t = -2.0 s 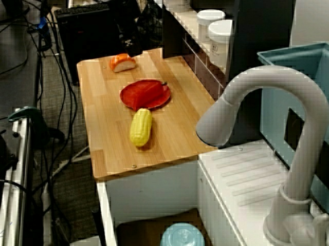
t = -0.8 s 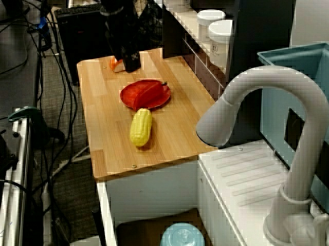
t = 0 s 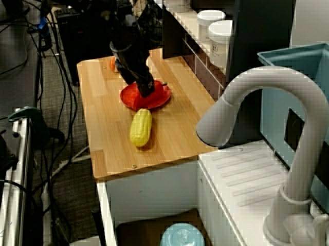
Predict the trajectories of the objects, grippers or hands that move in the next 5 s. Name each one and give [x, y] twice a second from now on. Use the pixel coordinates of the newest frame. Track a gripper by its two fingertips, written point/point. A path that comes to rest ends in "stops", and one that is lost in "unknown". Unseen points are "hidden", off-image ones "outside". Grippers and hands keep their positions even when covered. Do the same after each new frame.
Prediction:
red chili pepper: [148, 94] [151, 92] [149, 89] [154, 90] stops
black robot gripper: [147, 95]/[130, 83] [151, 104]/[136, 94] [149, 94]/[140, 87] [146, 80]/[141, 79] [146, 74]/[141, 72] [148, 72]/[141, 62] [148, 73]/[152, 60] [147, 74]/[163, 60] [143, 76]/[163, 65] [140, 82]/[163, 74] [138, 88]/[162, 80]

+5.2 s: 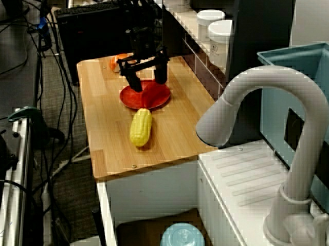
red chili pepper: [153, 91] [150, 90] [149, 89] [153, 84] [156, 77] [154, 74] [149, 71] [142, 61] [132, 55] [122, 55] [118, 57]
black robot gripper: [138, 91]/[161, 83] [139, 94]/[161, 85] [138, 98]/[160, 88] [141, 91]/[160, 82] [143, 83]/[160, 75] [140, 79]/[157, 71] [136, 78]/[152, 70] [130, 69]/[145, 60] [120, 63]/[135, 54] [111, 63]/[126, 54] [107, 65]/[122, 56]

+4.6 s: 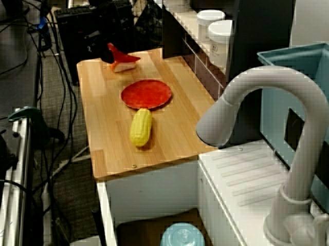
red chili pepper: [120, 55] [118, 58] [117, 63] [118, 70] [113, 74] [109, 76] stops
black robot gripper: [109, 63]/[124, 54] [106, 65]/[122, 56] [105, 69]/[120, 60] [108, 75]/[122, 66] [108, 75]/[124, 65] [110, 67]/[125, 57] [110, 59]/[120, 46] [114, 55]/[115, 42] [118, 55]/[115, 42] [119, 63]/[117, 50] [121, 64]/[119, 53]

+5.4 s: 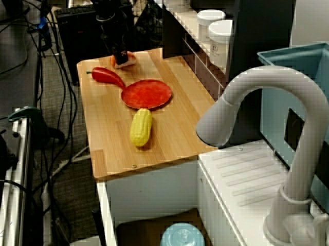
salmon sushi piece: [123, 59] [122, 59] [126, 53] [132, 47] [138, 41] [143, 32] [150, 25] [155, 8] [165, 7] [174, 10] [182, 15]
black robot gripper: [122, 64]/[120, 55] [121, 63]/[119, 54] [124, 57]/[122, 48] [128, 51]/[127, 43] [133, 44]/[133, 36] [138, 35]/[139, 27] [143, 28]/[144, 20] [149, 10]/[150, 3] [159, 10]/[160, 3] [168, 14]/[170, 6] [177, 19]/[178, 11]

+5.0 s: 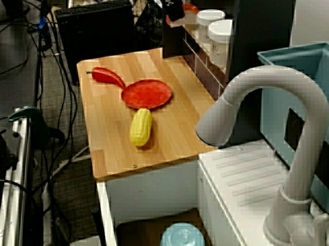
red plate with white underside: [147, 94] [147, 94] [148, 91] [153, 88] [154, 101] stops
salmon sushi piece: [182, 15] [185, 15] [181, 39] [172, 93] [175, 111] stops
black robot gripper: [177, 19]/[178, 11] [180, 19]/[180, 11] [182, 19]/[181, 9] [181, 18]/[180, 5] [177, 18]/[175, 6] [156, 24]/[155, 12] [143, 46]/[140, 33] [146, 64]/[144, 48] [149, 82]/[148, 62] [153, 100]/[152, 76] [165, 118]/[165, 93]

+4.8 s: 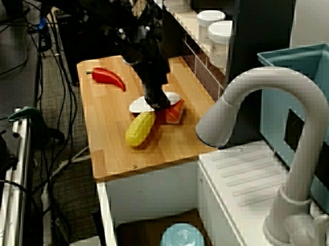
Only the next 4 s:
black robot gripper: [161, 109]/[161, 85] [171, 132]/[171, 107] [173, 140]/[173, 115] [171, 128]/[171, 104] [170, 117]/[170, 94] [164, 116]/[165, 94] [154, 117]/[157, 94] [155, 113]/[156, 96] [155, 113]/[156, 97]

